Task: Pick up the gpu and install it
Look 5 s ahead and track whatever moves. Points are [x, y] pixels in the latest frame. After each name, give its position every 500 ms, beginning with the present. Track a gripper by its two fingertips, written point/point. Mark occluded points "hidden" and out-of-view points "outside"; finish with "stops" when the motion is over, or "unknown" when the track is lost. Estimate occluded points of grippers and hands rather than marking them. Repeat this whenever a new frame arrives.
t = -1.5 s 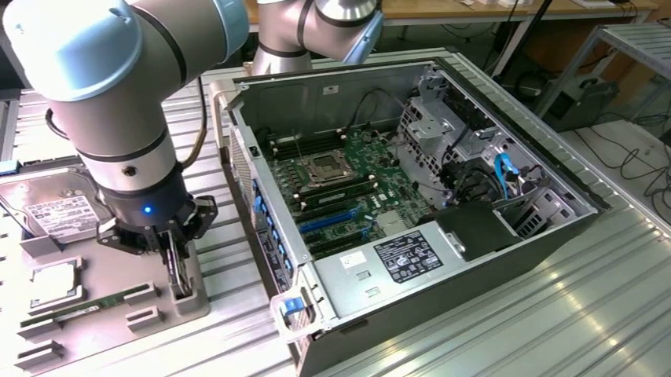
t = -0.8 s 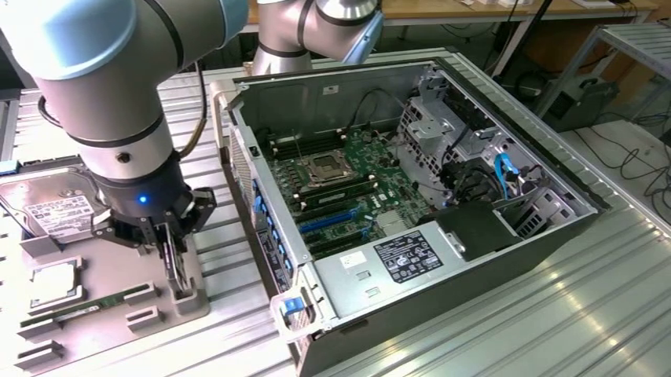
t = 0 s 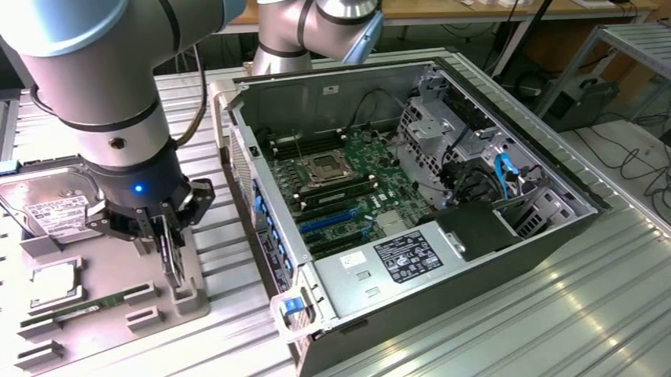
graphics card: [169, 243] [167, 240] [166, 237] [164, 234] [163, 231] [161, 227] [160, 223] [158, 220] [156, 216] [154, 209] [151, 203]
gripper: [179, 242]/[164, 246] [178, 239]/[163, 243] [177, 236]/[161, 240] [175, 232]/[160, 236] [174, 229]/[159, 233] [173, 226]/[157, 230] [172, 222]/[155, 226] [170, 218]/[154, 222] [169, 213]/[152, 217] [167, 207]/[149, 211] [165, 202]/[147, 206]

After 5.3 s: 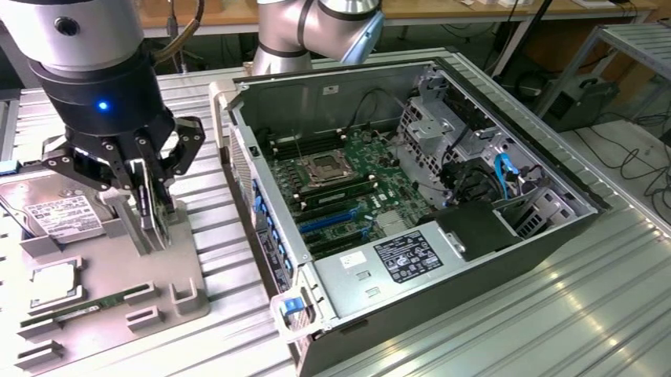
graphics card: [150, 200] [147, 193] [145, 187] [143, 181] [140, 175] [137, 168] [134, 161] [131, 154] [128, 146] [124, 138] [124, 134]
gripper: [163, 199]/[146, 203] [161, 192]/[143, 196] [159, 186]/[140, 190] [157, 181]/[138, 185] [155, 175]/[136, 179] [153, 168]/[133, 172] [150, 161]/[130, 165] [147, 152]/[126, 156] [144, 144]/[122, 148] [141, 134]/[118, 138] [139, 128]/[116, 132]

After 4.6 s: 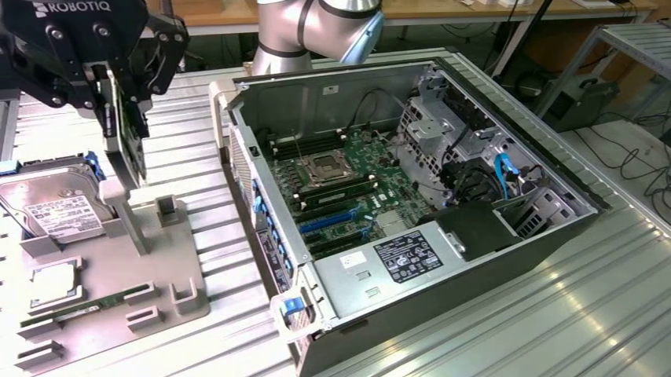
graphics card: [124, 136] [124, 134] [124, 132] [126, 130] [132, 129] [139, 129] [146, 127] [152, 126] [158, 125] [163, 124] [166, 124]
gripper: [140, 131]/[117, 135] [139, 128]/[116, 132] [140, 128]/[117, 132] [142, 128]/[119, 131] [146, 127]/[124, 131] [154, 126]/[132, 130] [161, 125]/[139, 128] [166, 124]/[144, 127] [170, 123]/[148, 127] [175, 123]/[154, 126] [179, 122]/[157, 125]

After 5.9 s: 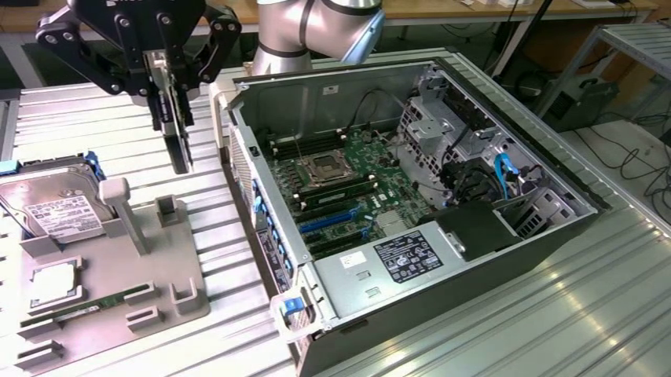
graphics card: [175, 123] [179, 122] [185, 120] [187, 120] [191, 120] [195, 119] [198, 119] [201, 118] [205, 118] [209, 118] [212, 117]
gripper: [186, 121]/[165, 124] [189, 120]/[169, 124] [193, 120]/[173, 123] [197, 119]/[177, 122] [200, 118]/[180, 122] [204, 118]/[183, 121] [206, 118]/[186, 121] [209, 117]/[189, 120] [213, 117]/[193, 120] [216, 116]/[197, 119] [219, 116]/[199, 119]

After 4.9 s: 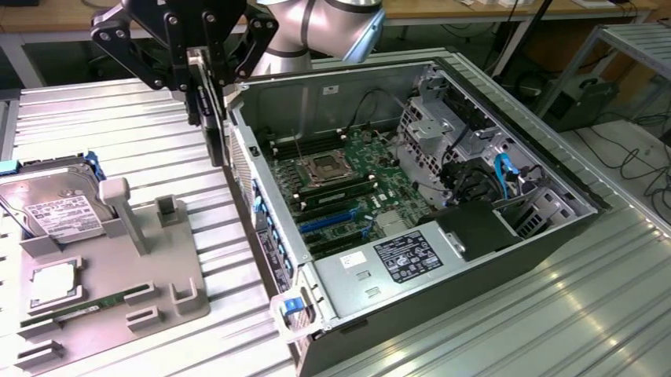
graphics card: [212, 117] [215, 117] [218, 116] [222, 116] [226, 115] [230, 114] [236, 113] [242, 113] [247, 112] [253, 111] [259, 110]
gripper: [218, 116]/[199, 119] [221, 115]/[201, 118] [224, 115]/[204, 118] [227, 114]/[208, 117] [231, 114]/[212, 117] [235, 113]/[216, 116] [240, 112]/[222, 115] [246, 111]/[227, 114] [251, 111]/[232, 113] [256, 110]/[238, 113] [261, 109]/[243, 112]

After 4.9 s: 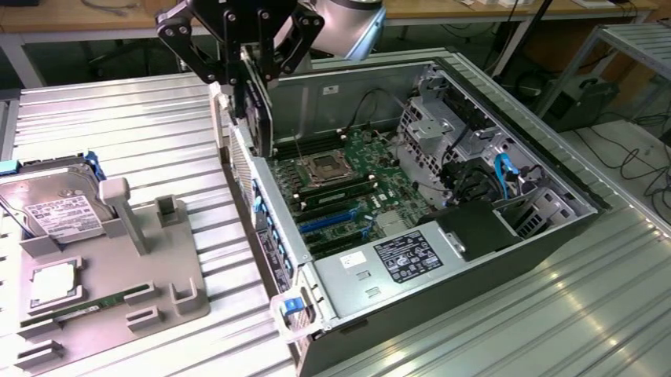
graphics card: [258, 110] [263, 109] [270, 108] [277, 108] [282, 107] [287, 106] [293, 106] [298, 105] [303, 104] [308, 103] [314, 103]
gripper: [260, 109]/[242, 112] [265, 108]/[247, 111] [269, 108]/[252, 111] [276, 107]/[259, 110] [281, 106]/[264, 109] [286, 105]/[269, 108] [291, 105]/[274, 107] [295, 104]/[279, 107] [301, 103]/[285, 106] [306, 102]/[289, 105] [311, 101]/[295, 104]

